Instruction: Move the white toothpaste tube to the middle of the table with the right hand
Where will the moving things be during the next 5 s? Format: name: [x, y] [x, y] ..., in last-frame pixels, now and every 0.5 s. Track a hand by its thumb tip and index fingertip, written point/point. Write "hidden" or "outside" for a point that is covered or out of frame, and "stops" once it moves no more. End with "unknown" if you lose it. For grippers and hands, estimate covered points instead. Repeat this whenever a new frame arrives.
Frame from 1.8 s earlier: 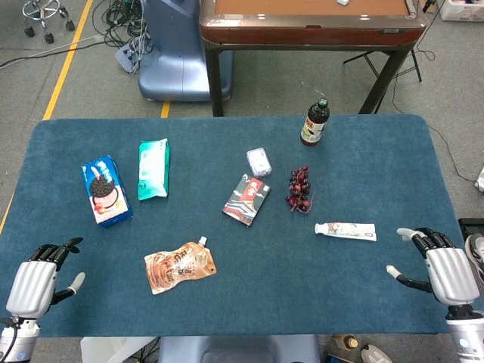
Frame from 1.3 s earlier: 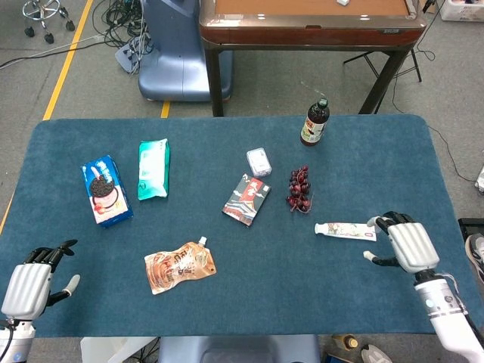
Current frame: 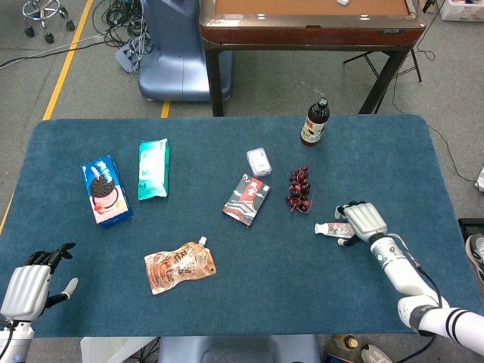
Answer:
white toothpaste tube: [346, 231] [346, 231] [341, 232] [324, 232] [292, 234] [254, 241] [241, 247] [238, 249] stops
left robot hand: [76, 279]/[75, 244] [73, 281]/[71, 245] [75, 280]/[75, 244] [96, 271]/[104, 236] [131, 270]/[151, 239] [168, 278]/[202, 250] [184, 279]/[219, 254] stops
right robot hand: [340, 241]/[337, 216] [338, 238]/[337, 219] [334, 236]/[333, 220] [319, 235]/[315, 219] [291, 238]/[282, 223] [257, 246]/[244, 233] [244, 252]/[230, 239] [241, 254]/[228, 241] [240, 254]/[227, 241] [238, 255]/[225, 241] [236, 253]/[222, 239]

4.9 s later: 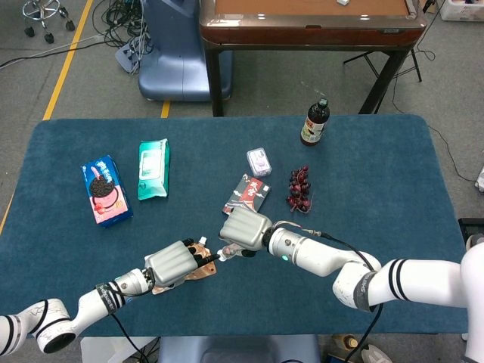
white toothpaste tube: [236, 247] [235, 246] [234, 245] [231, 243] [228, 246] [227, 247] [238, 238] [246, 230] [241, 232] [236, 234] [231, 235]
left robot hand: [185, 280]/[219, 256] [186, 279]/[219, 256] [187, 279]/[220, 255] [187, 279]/[218, 257] [187, 278]/[215, 258] [185, 278]/[212, 258] [173, 275]/[205, 250] [155, 267]/[188, 237] [143, 262]/[174, 231] [141, 262]/[170, 230] [139, 261]/[167, 230]
right robot hand: [237, 253]/[222, 239] [234, 253]/[219, 237] [231, 253]/[216, 237] [228, 251]/[214, 235] [224, 254]/[210, 237] [222, 255]/[209, 237] [231, 246]/[223, 226] [240, 237]/[238, 218] [237, 238]/[236, 220] [237, 240]/[237, 222] [237, 241]/[234, 217]

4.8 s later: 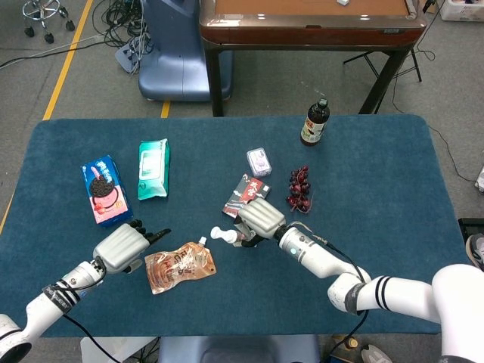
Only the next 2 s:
white toothpaste tube: [234, 237] [225, 233] [219, 231] stops
left robot hand: [141, 262]/[169, 231] [136, 261]/[164, 228] [126, 255]/[149, 220] [95, 244]/[102, 201] [52, 250]/[45, 208]
right robot hand: [235, 244]/[237, 224] [239, 237]/[231, 208] [265, 228]/[254, 187] [337, 231]/[338, 190] [380, 253]/[392, 228]

